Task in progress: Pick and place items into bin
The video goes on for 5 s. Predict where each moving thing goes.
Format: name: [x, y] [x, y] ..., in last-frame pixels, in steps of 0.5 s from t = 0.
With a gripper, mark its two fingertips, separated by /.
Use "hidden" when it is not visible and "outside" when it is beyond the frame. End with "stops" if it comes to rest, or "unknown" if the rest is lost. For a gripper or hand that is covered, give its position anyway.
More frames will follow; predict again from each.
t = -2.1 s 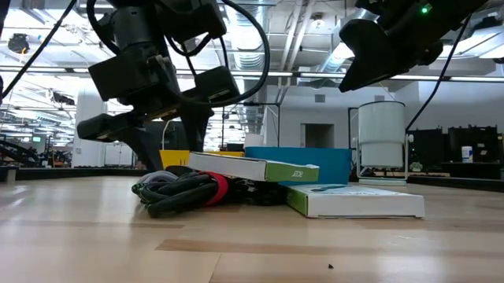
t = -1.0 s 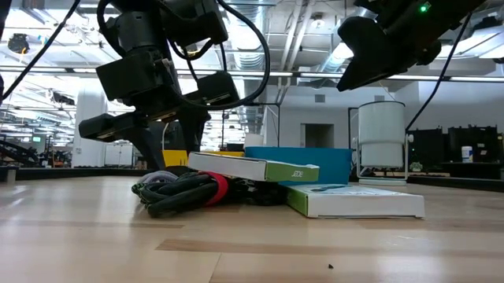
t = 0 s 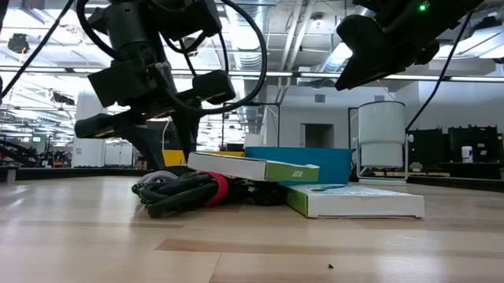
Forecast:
black power adapter: [178, 177] [168, 167] [176, 147] [187, 131] [198, 128] [210, 130] [219, 130] hidden hidden hidden hidden
robot's left gripper: [185, 175]/[165, 180] [176, 162]/[156, 166] [186, 143]/[165, 147] [194, 123]/[176, 125] [202, 126]/[189, 128] [217, 126]/[208, 130] [224, 126]/[212, 130] [223, 124]/[211, 130] [195, 115]/[185, 121] [192, 96]/[187, 93] [178, 26]/[176, 12]
robot's right gripper: [337, 87]/[346, 86] [336, 87]/[345, 86] [336, 87]/[345, 86] [336, 87]/[344, 85] [333, 91]/[341, 87] [332, 95]/[340, 90] [333, 95]/[341, 90] [333, 95]/[341, 91] [326, 94]/[335, 91] [294, 65]/[301, 68] [304, 39]/[307, 43]

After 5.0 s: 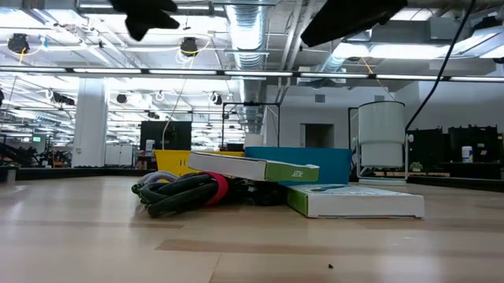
white and green box: [254, 167] [254, 167] [254, 167] [254, 167] [254, 167] [254, 167] [254, 167] [254, 167] [255, 167] [256, 139] [258, 96]
robot's left gripper: [178, 26]/[176, 12] [161, 31]/[156, 13] [157, 27]/[150, 8] [155, 24]/[147, 5] [156, 26]/[149, 7] [154, 30]/[146, 12] [154, 31]/[146, 13] [153, 31]/[146, 13] [152, 35]/[144, 18] stops
robot's right gripper: [304, 39]/[307, 43] [302, 82]/[298, 66] [244, 81]/[246, 44] [273, 82]/[272, 49] [310, 142]/[295, 108] [279, 208]/[262, 152] [260, 194]/[251, 142] [254, 192]/[248, 145] [259, 201]/[254, 158] [253, 185]/[251, 165] [233, 123]/[235, 114]

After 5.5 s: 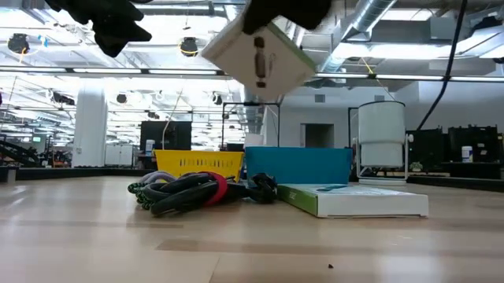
white and green box: [259, 57] [267, 64] [282, 100] [287, 108] [278, 131] hidden hidden hidden hidden hidden hidden
robot's left gripper: [150, 37]/[143, 20] [150, 38]/[142, 22] [150, 38]/[142, 22] [150, 38]/[142, 22] [150, 38]/[141, 22] [150, 38]/[141, 22] [150, 38]/[141, 22] [150, 38]/[141, 22] [152, 35]/[144, 19] [173, 23]/[169, 6] [194, 82]/[196, 73]
robot's right gripper: [249, 30]/[250, 26] [255, 45]/[256, 42] [268, 85]/[268, 82] [273, 95]/[273, 93] [274, 97]/[275, 94] [274, 98]/[276, 93] [272, 98]/[275, 94] [270, 81]/[272, 86] [315, 99]/[307, 97] [335, 64]/[335, 59] [352, 17]/[358, 19]

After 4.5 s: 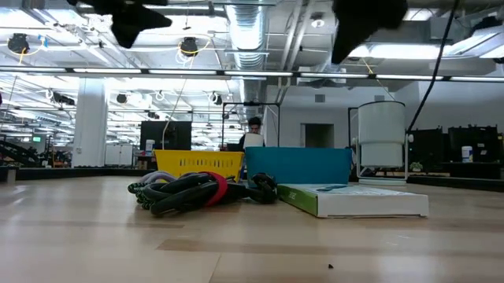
green braided cable: [162, 196] [162, 196] [162, 196] [162, 196] [163, 196] [169, 197] [170, 197] stops
robot's left gripper: [173, 23]/[169, 6] [194, 82]/[196, 73] [186, 121]/[187, 109] [172, 160]/[176, 144] [171, 160]/[178, 144] [167, 195]/[175, 179] [187, 178]/[196, 156] [172, 189]/[181, 173] [172, 188]/[180, 171] [173, 188]/[182, 171] [175, 191]/[183, 173]
robot's right gripper: [335, 64]/[335, 59] [352, 17]/[358, 19] [338, 8]/[345, 12] [344, 31]/[350, 34] [344, 36]/[351, 39] stops

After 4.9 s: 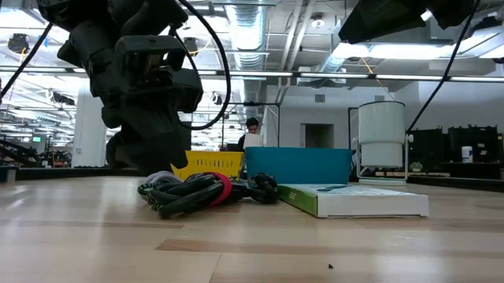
white and green box: [353, 200] [358, 200] [365, 200] stops
gray cable bundle: [165, 186] [180, 186] [168, 186] [184, 115] [185, 123] [189, 119] hidden hidden hidden hidden hidden
green braided cable: [170, 197] [182, 199] [185, 200] stops
black cable with red strap: [200, 195] [214, 197] [224, 199] stops
small black cable bundle: [258, 189] [272, 189] [280, 189] stops
robot's left gripper: [174, 185]/[182, 167] [176, 204]/[183, 188] [166, 197]/[166, 196] [183, 115]/[183, 115] [183, 124]/[183, 125] [187, 122]/[187, 122] [191, 116]/[189, 120] [205, 108]/[203, 108] [194, 98]/[179, 103] [203, 133]/[182, 144] [164, 162]/[134, 171]
robot's right gripper: [341, 37]/[348, 40] [339, 35]/[346, 38] [339, 35]/[345, 38] [335, 38]/[341, 41] [327, 50]/[334, 53] [326, 52]/[334, 54] [326, 52]/[334, 55] [328, 55]/[335, 58] [330, 59]/[337, 60] [337, 62]/[343, 64] [338, 64]/[344, 66]

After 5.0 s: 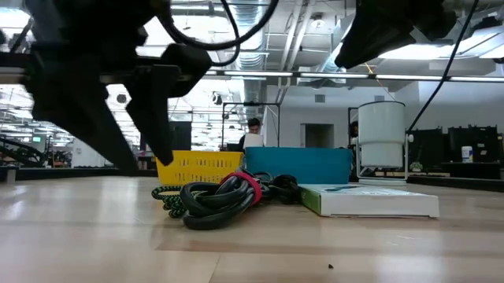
green braided cable: [186, 201] [186, 201] [186, 201] [187, 202] [191, 204] [186, 196] [180, 181] [198, 141] [169, 172] [152, 192] [152, 192]
black cable with red strap: [225, 200] [225, 200] [225, 200] [228, 200] [237, 201] stops
robot's left gripper: [164, 162]/[134, 171] [161, 156]/[129, 165] [164, 187]/[130, 198] [174, 189]/[141, 198] [163, 216]/[133, 223] [141, 225]/[140, 225] [158, 176]/[158, 176] [180, 93]/[180, 94] [187, 33]/[187, 33] [175, 43]/[175, 43] [167, 60]/[149, 66]

